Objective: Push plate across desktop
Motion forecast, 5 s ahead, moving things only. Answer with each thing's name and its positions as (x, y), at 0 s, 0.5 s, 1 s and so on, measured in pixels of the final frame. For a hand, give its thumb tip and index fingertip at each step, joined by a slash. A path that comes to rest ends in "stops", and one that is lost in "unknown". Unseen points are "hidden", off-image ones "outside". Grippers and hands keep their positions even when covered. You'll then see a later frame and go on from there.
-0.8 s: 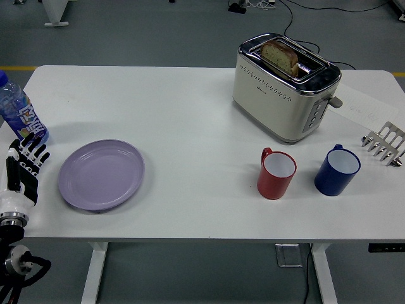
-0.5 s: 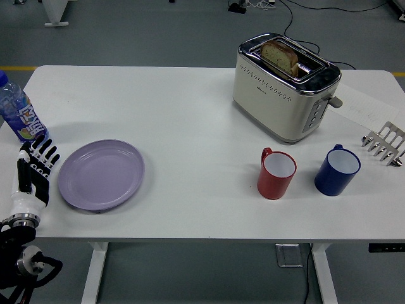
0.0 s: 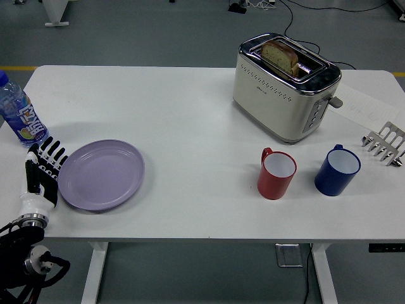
purple plate: (101, 175) (106, 174) (115, 174) (127, 175) (134, 175) (139, 176) (150, 179) (162, 183) (175, 189) (186, 195) (190, 199)
black and white robot hand: (35, 145)/(51, 138) (43, 146)/(59, 139) (54, 147)/(70, 139) (68, 146)/(83, 138) (75, 143)/(90, 135) (80, 142)/(96, 134) (92, 144)/(108, 136) (106, 145)/(122, 138) (121, 148)/(137, 141) (133, 151)/(150, 145) (133, 149)/(150, 143)

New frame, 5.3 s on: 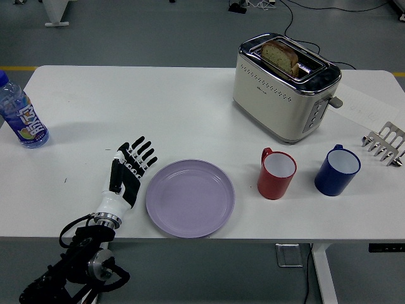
black and white robot hand: (127, 144)/(144, 137) (100, 122)/(116, 113) (52, 112)/(69, 104) (13, 115)/(24, 107) (0, 121)/(1, 114) (0, 127)/(1, 119) (0, 130)/(3, 123) (0, 131)/(7, 125) (0, 131)/(10, 125) stops

